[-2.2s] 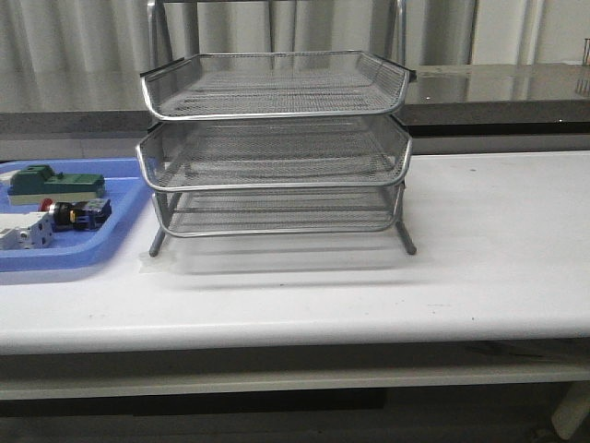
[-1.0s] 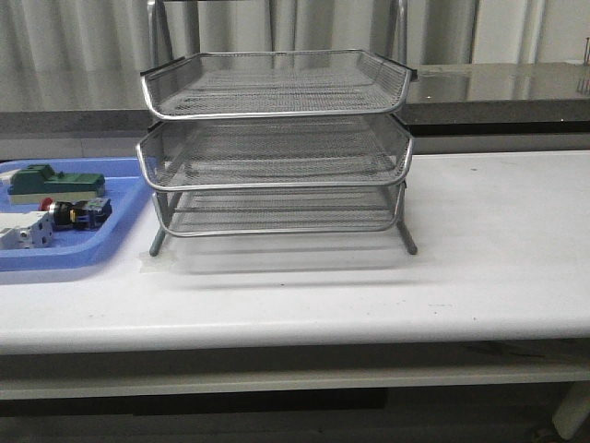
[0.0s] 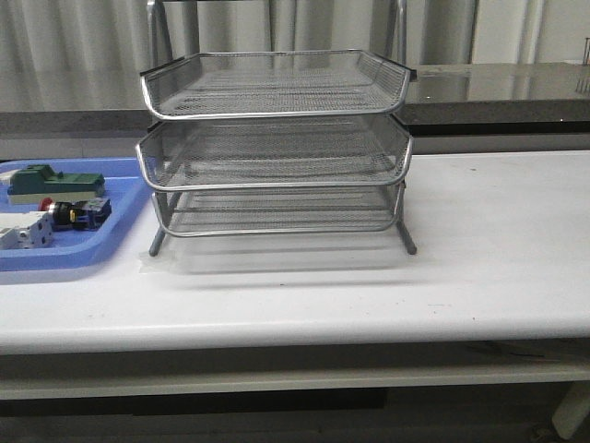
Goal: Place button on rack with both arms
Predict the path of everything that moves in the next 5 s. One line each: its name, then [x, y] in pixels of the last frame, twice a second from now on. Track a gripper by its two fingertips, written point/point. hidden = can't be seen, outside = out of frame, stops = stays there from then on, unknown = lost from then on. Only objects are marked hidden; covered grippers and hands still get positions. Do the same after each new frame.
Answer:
silver mesh tray: [275, 153] [275, 153] [275, 153] [275, 153] [275, 153] [273, 152] [271, 160] [272, 181] [274, 196] stops
robot's right gripper: outside outside [519, 62]/[574, 104] [412, 134]/[449, 169] [358, 150]/[388, 183] [366, 168]/[374, 177] [369, 193]/[376, 201] [395, 226]/[403, 235] [412, 247]/[423, 260] [404, 228]/[461, 279] [436, 177]/[499, 227]

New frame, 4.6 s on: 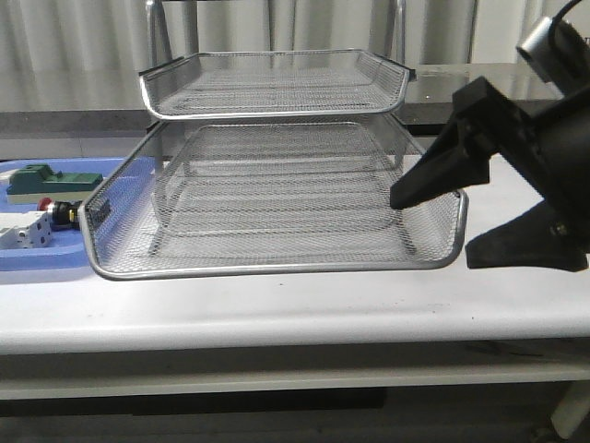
robot's right gripper: [405, 208]/[462, 260] [458, 181]/[526, 228] outside outside outside outside stops

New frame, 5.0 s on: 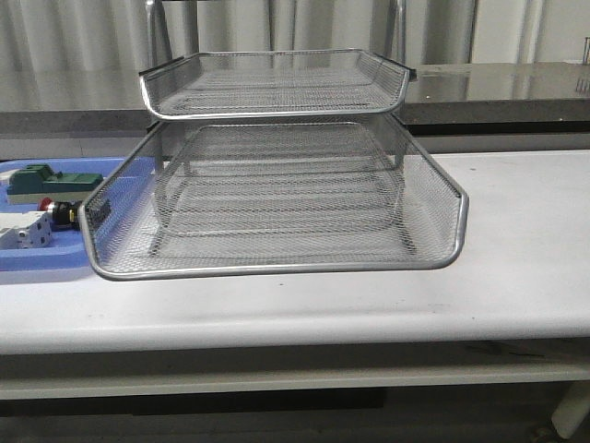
red-capped push button: [76, 214] [76, 214] [76, 214] [76, 214] [76, 214] [76, 214] [76, 214] [76, 214] [75, 209] [57, 108] [37, 3]
robot's left gripper: outside outside outside outside/[13, 123] [55, 140]/[71, 166] [65, 171]/[79, 197] [73, 203]/[86, 229] [79, 210]/[93, 235] [86, 212]/[93, 223] [70, 104]/[82, 113] outside

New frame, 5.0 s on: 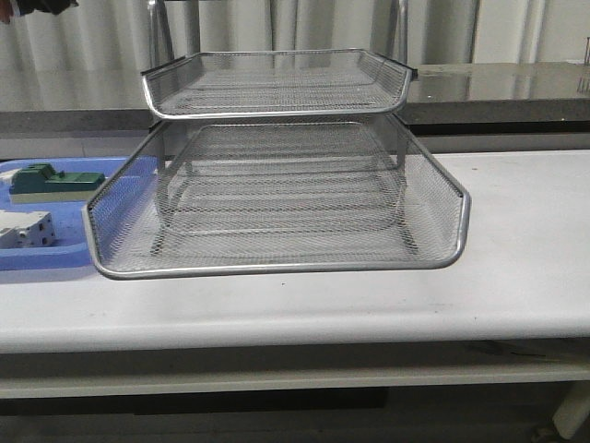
red-capped push button: [37, 3] hidden hidden hidden [268, 190] [273, 205] stops
robot's left gripper: outside outside [244, 71]/[262, 77] [288, 174]/[305, 186] [285, 188]/[304, 202] [280, 178]/[313, 202] [176, 30]/[214, 39] outside outside outside outside

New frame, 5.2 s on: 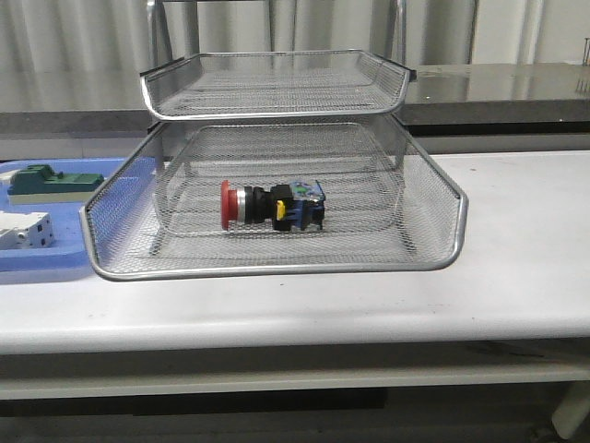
red-capped push button: [273, 205] [273, 205] [273, 205] [273, 205] [273, 205] [273, 205] [273, 205] [273, 200] [275, 175] [277, 152] [277, 146]
silver mesh tray: [274, 197] [274, 197] [274, 197] [274, 197] [274, 197] [274, 197] [274, 197] [274, 193] [276, 171] [276, 151] [276, 146]
robot's right gripper: outside outside outside outside [526, 254]/[526, 254] [355, 348]/[355, 348] [291, 368]/[291, 368] [311, 331]/[311, 331] [317, 255]/[317, 255] [326, 224]/[326, 224] [339, 209]/[339, 209]

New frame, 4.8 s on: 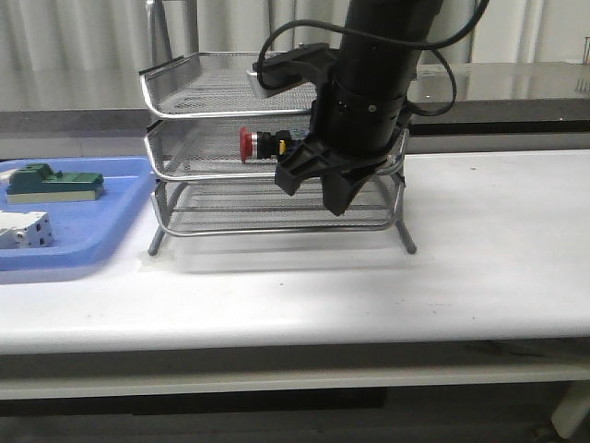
robot's right gripper: [333, 207]/[333, 207] [346, 220]/[346, 220] [424, 150]/[424, 150] outside outside outside outside outside outside outside outside

